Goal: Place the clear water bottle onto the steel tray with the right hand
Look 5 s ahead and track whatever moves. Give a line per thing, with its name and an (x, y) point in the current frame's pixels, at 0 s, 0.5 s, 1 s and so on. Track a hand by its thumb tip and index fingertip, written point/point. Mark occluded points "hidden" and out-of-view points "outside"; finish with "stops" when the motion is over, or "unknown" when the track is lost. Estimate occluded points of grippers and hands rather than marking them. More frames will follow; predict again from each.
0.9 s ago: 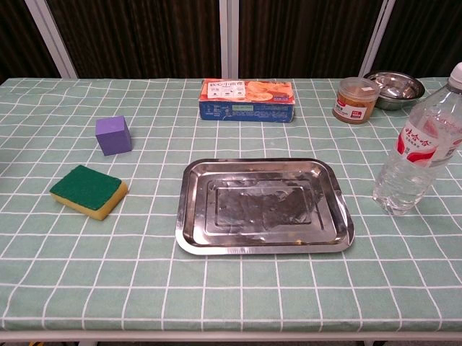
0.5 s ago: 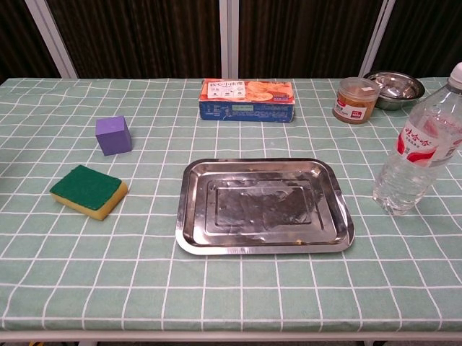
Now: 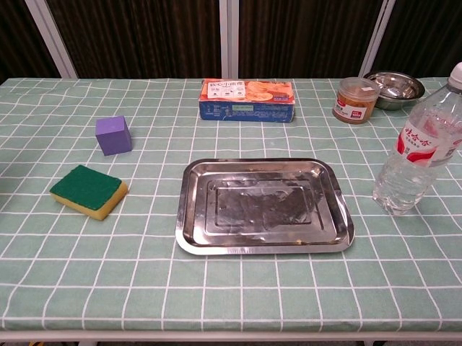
clear water bottle: (422, 147) (422, 147) (416, 137) (410, 93) (417, 67) (429, 65) (400, 68) (357, 70) (333, 95) (303, 137) (302, 152)
right robot hand: outside (441, 176)/(412, 102) (401, 162)/(382, 98) (386, 107)/(382, 64) (387, 75)/(393, 44) (397, 71)/(406, 42) (365, 72)/(374, 45) (320, 75)/(328, 48) (298, 104)/(305, 76) (272, 152)/(276, 121) (295, 173)/(282, 129)

